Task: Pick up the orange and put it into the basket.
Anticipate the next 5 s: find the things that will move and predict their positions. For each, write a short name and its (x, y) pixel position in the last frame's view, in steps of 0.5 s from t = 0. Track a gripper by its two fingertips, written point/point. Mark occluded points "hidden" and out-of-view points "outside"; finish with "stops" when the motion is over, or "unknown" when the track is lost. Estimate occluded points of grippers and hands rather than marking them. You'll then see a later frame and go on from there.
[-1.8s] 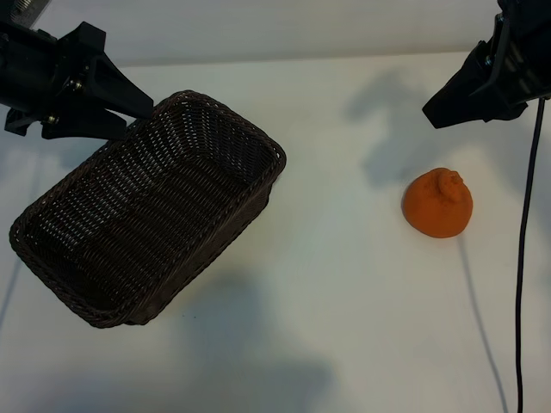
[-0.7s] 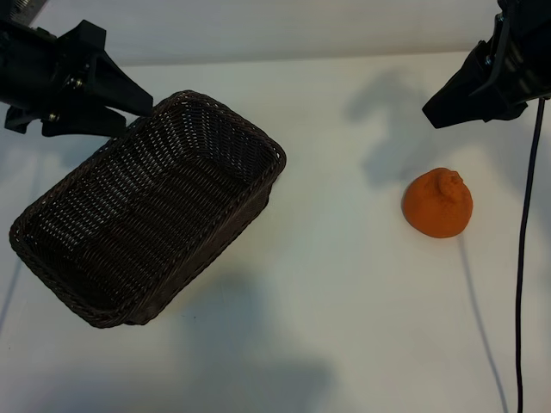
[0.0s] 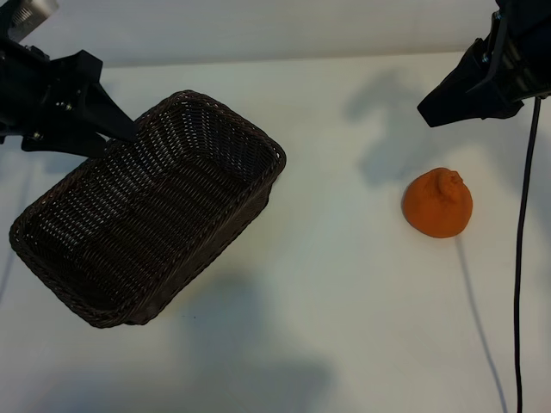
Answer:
robot's left gripper: (102, 150)/(132, 136) (50, 138)/(83, 124) outside/(8, 139) outside/(7, 148) outside/(4, 187) outside/(4, 200) outside/(13, 246) outside outside/(17, 241) (9, 276)/(44, 256) (25, 270)/(57, 250)

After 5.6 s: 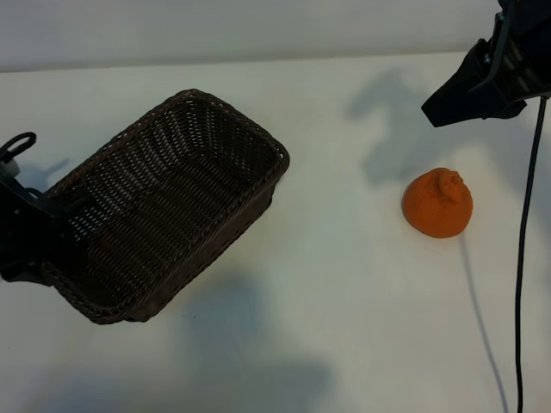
dark brown wicker basket: (152, 206) (164, 215) (164, 204) (162, 187) (186, 183) (231, 176) (254, 182) (261, 195) (262, 195) (261, 186) (260, 187)
robot's left gripper: (47, 281)/(76, 263) (56, 270)/(69, 262) (15, 225)/(29, 220) (20, 176)/(33, 173) (76, 182)/(88, 179) (128, 169)/(139, 167) (156, 173)/(166, 171) (168, 190)/(178, 188) (172, 190)/(181, 189) (171, 173)/(180, 171) (168, 176)/(177, 175)

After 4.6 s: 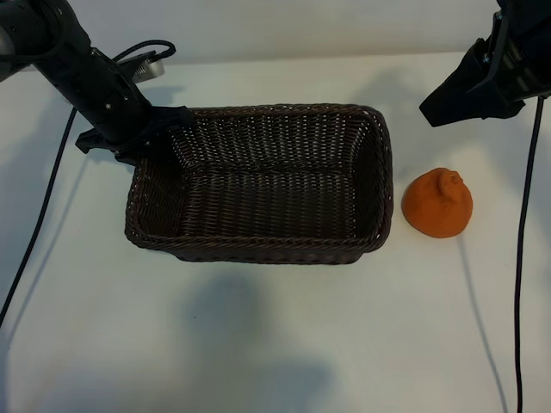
dark brown wicker basket: (261, 183) (259, 188) (260, 193) stops
robot's left gripper: (170, 174)/(179, 172) (168, 177)/(177, 176) (169, 182)/(179, 181) (161, 187)/(192, 179) (156, 163)/(189, 152) (115, 117)/(152, 109) (102, 87)/(141, 78) (97, 128)/(136, 121) (110, 176)/(147, 169) (131, 169)/(165, 162) (132, 169)/(166, 162)

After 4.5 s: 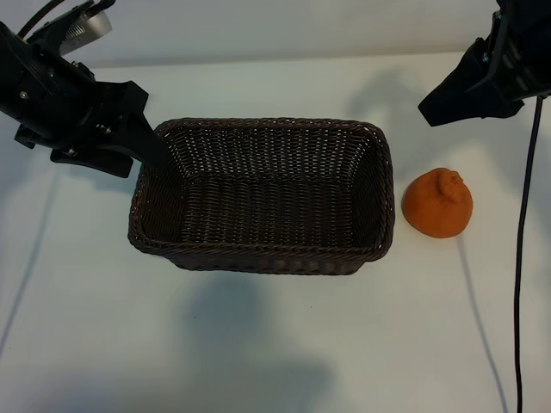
robot's left gripper: (131, 169)/(165, 162) (132, 169)/(166, 162) (132, 168)/(166, 162) (131, 166)/(165, 159) (125, 157)/(160, 151) stops
robot's right gripper: (429, 112)/(449, 93) (429, 111)/(450, 94) (437, 112)/(461, 97) (493, 110)/(535, 91) (518, 87)/outside (493, 111)/(531, 107) (479, 147)/(514, 143) (467, 158)/(501, 155) (459, 172)/(492, 169) (449, 182)/(481, 180) (444, 192)/(473, 191)

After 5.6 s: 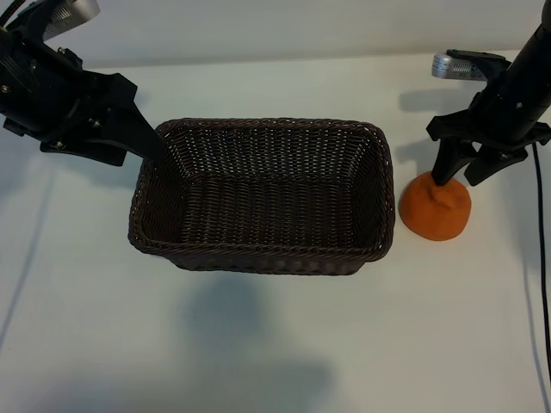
orange: (435, 206) (432, 207) (431, 208) (433, 206) (435, 204) (435, 204) (435, 204) (435, 204) (436, 204) (446, 182) (457, 158)
robot's right gripper: (438, 181)/(466, 182) (415, 187)/(443, 187) (432, 193)/(433, 193) (435, 190)/(436, 190) (441, 162)/(443, 161) (427, 164)/(459, 159) (434, 165)/(467, 158) (434, 199)/(467, 191) (433, 202)/(464, 194) (448, 202)/(453, 201) (464, 153)/(469, 152)

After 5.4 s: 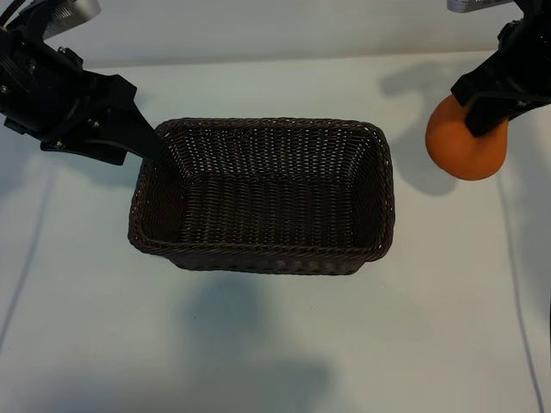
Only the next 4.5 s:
orange: (467, 137) (429, 146) (367, 148) (311, 164) (292, 180) (294, 194) (295, 208) (296, 221) stops
robot's right gripper: (474, 129)/(478, 128) (449, 135)/(454, 133) (353, 118)/(358, 116) (287, 164)/(291, 161) (295, 163)/(299, 160) (298, 190)/(301, 187) (296, 203)/(299, 201) (281, 209)/(304, 193) (281, 213)/(308, 193) (293, 169)/(322, 144)

